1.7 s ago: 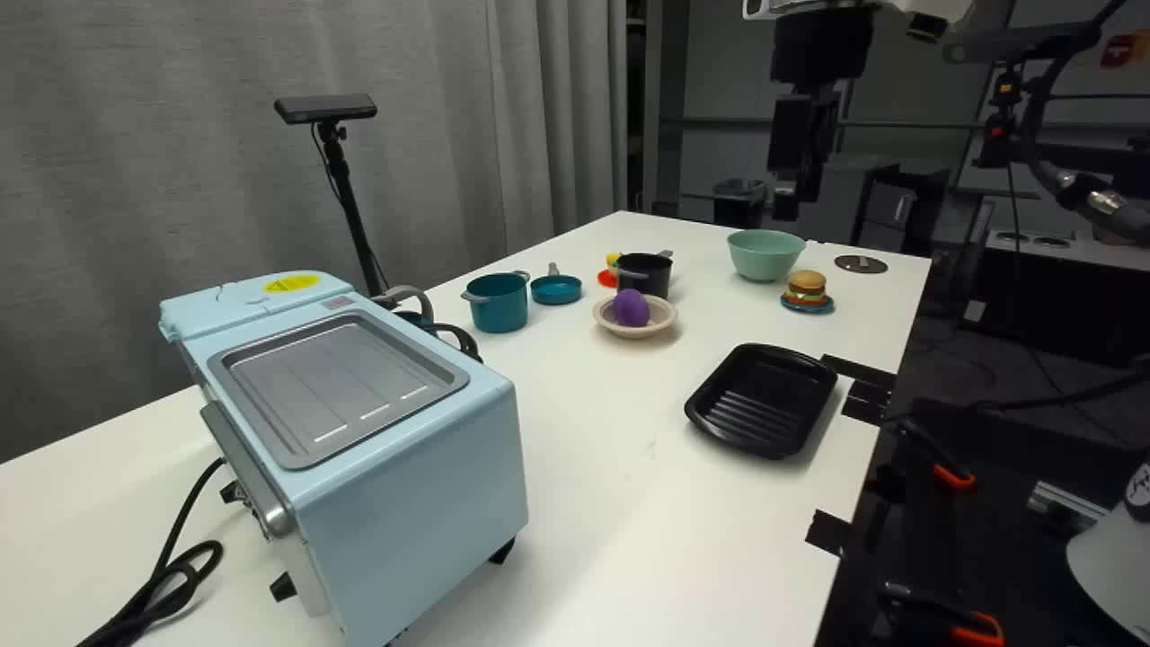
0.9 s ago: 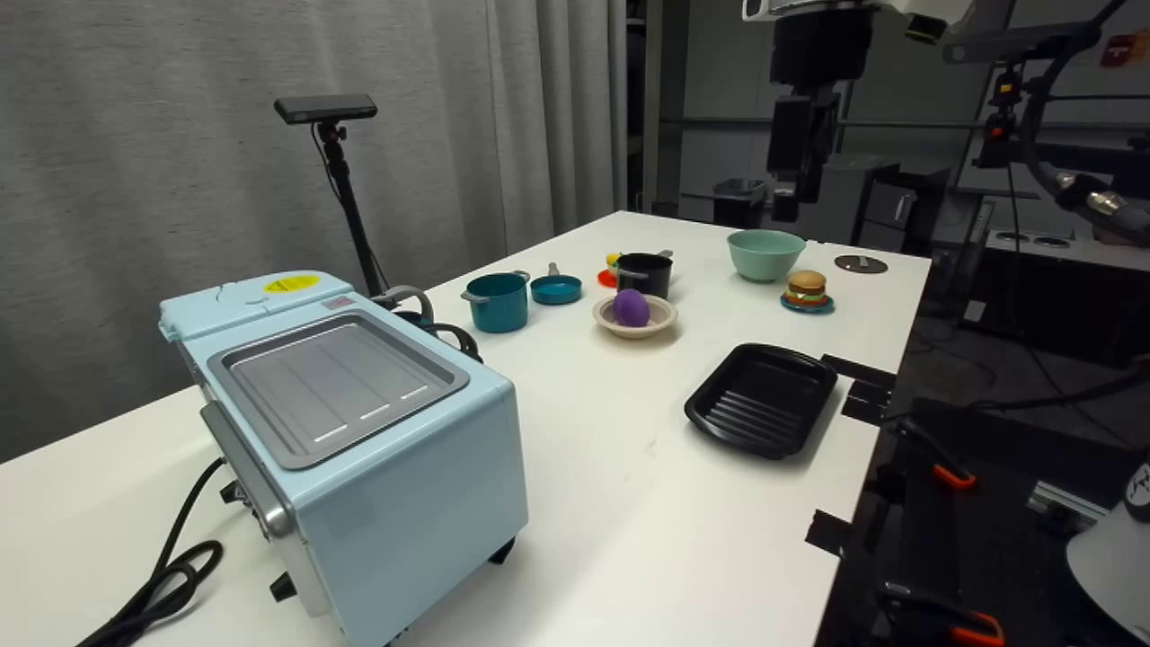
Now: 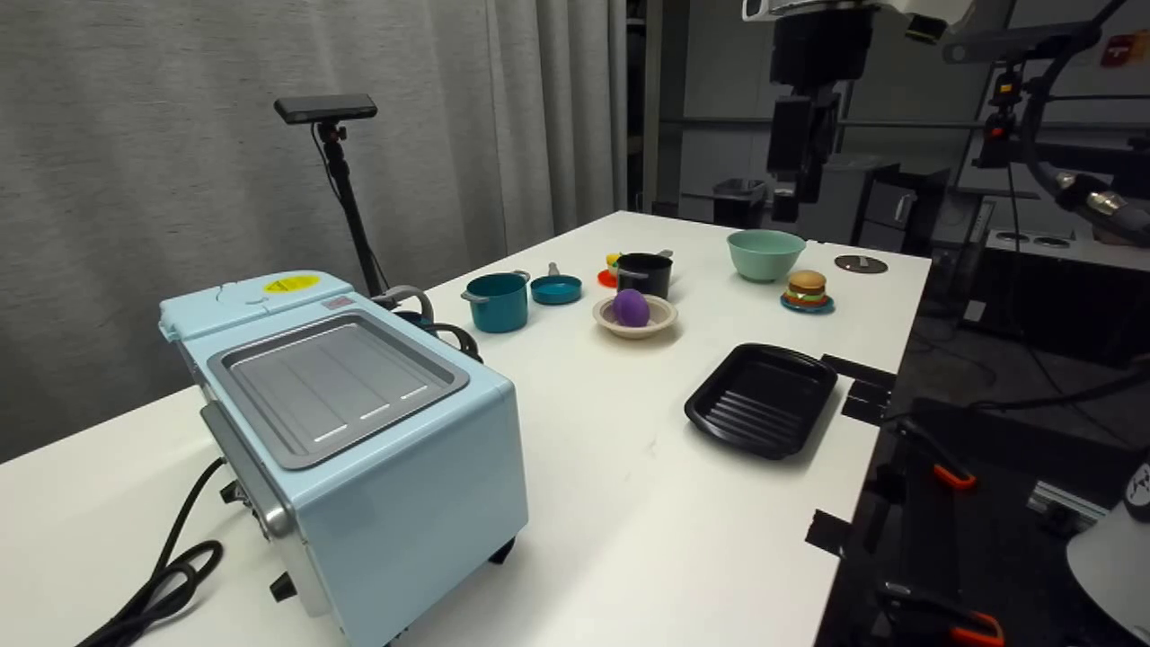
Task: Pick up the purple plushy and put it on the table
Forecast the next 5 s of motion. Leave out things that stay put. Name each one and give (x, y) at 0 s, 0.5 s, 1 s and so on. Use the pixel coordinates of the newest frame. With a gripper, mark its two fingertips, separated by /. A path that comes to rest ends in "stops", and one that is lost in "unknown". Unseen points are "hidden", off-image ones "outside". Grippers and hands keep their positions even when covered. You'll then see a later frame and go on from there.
purple plush toy: (631, 309) (631, 309) (631, 309) (631, 309) (631, 309) (631, 309) (631, 309) (628, 308) (607, 302) stops
beige shallow bowl: (634, 316) (634, 316) (634, 316) (634, 316) (634, 316) (634, 316) (634, 316) (627, 315) (602, 309) stops
gripper: (805, 200)/(785, 219) (781, 200)/(756, 217) (721, 195)/(686, 208) (673, 210)/(636, 223) (651, 249)/(616, 264) (648, 278)/(614, 294) (647, 294)/(616, 309) (637, 307)/(621, 314) (610, 302)/(601, 306) (592, 301)/(583, 304) (598, 303)/(590, 307)

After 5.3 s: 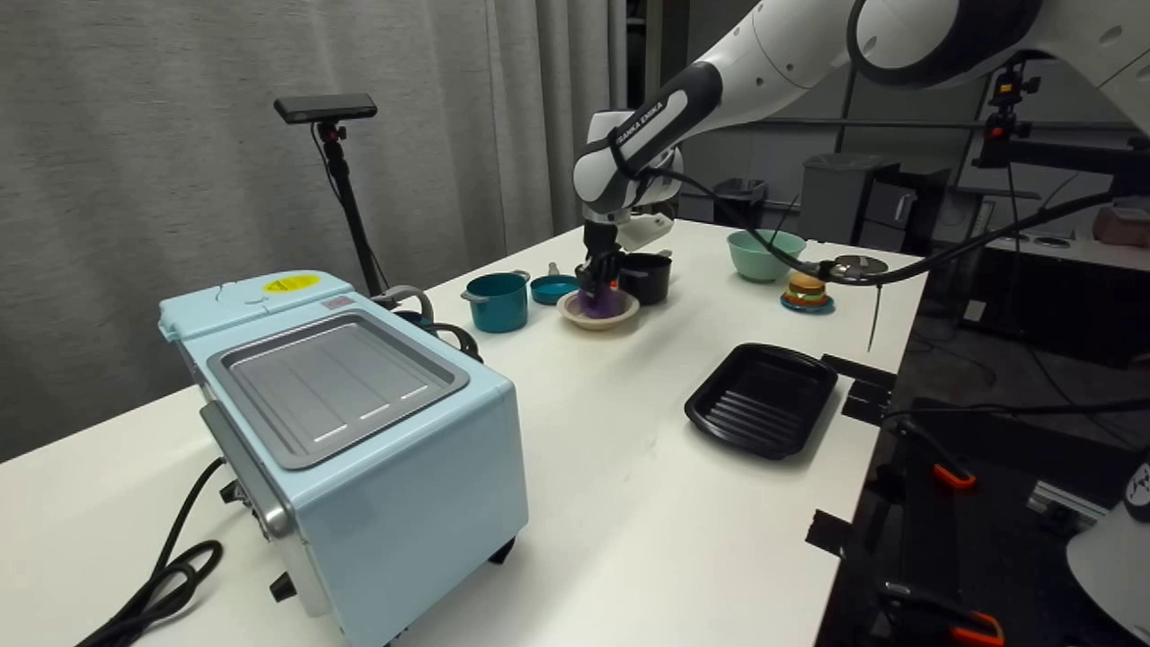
purple plush toy: (602, 300) (605, 302) (610, 292) (600, 219) (589, 115) (569, 56) (563, 135) (601, 248) (624, 323) (636, 357) (638, 370)
gripper: (602, 301)/(595, 305) (605, 302)/(600, 307) (610, 299)/(609, 305) (598, 224)/(602, 230) (585, 127)/(593, 129) (561, 52)/(569, 49) (560, 144)/(560, 147) (603, 255)/(600, 260) (627, 329)/(622, 335) (646, 352)/(637, 362) (662, 322)/(644, 342)

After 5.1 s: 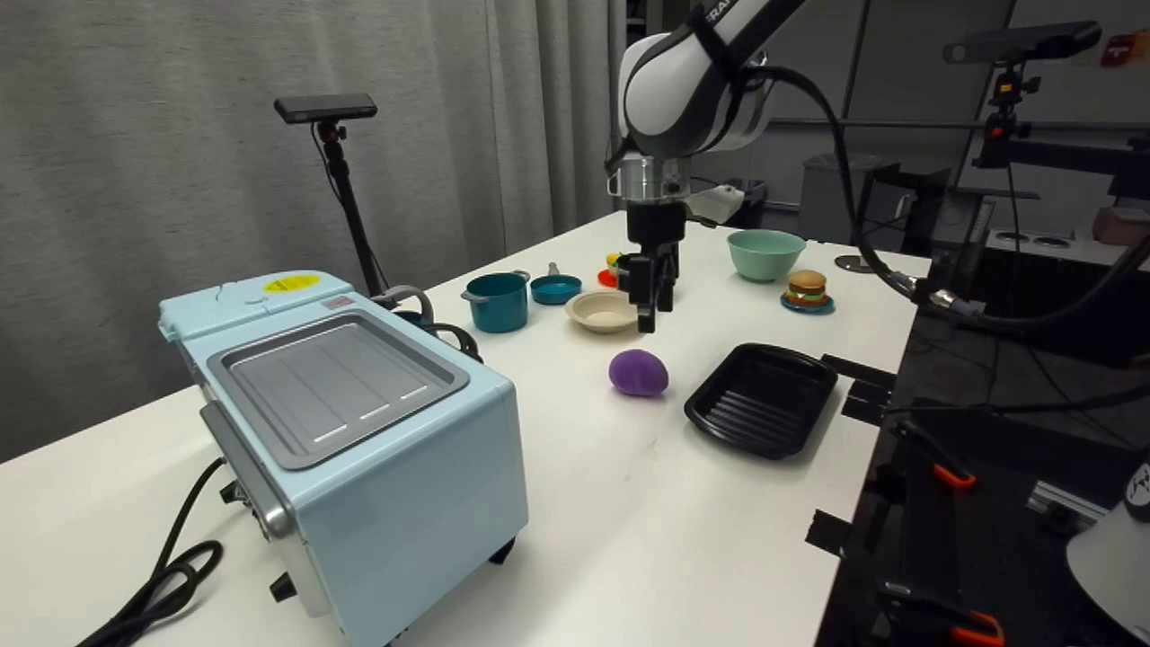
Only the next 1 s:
gripper: (665, 310)/(649, 330) (673, 266)/(659, 285) (675, 269)/(661, 287)

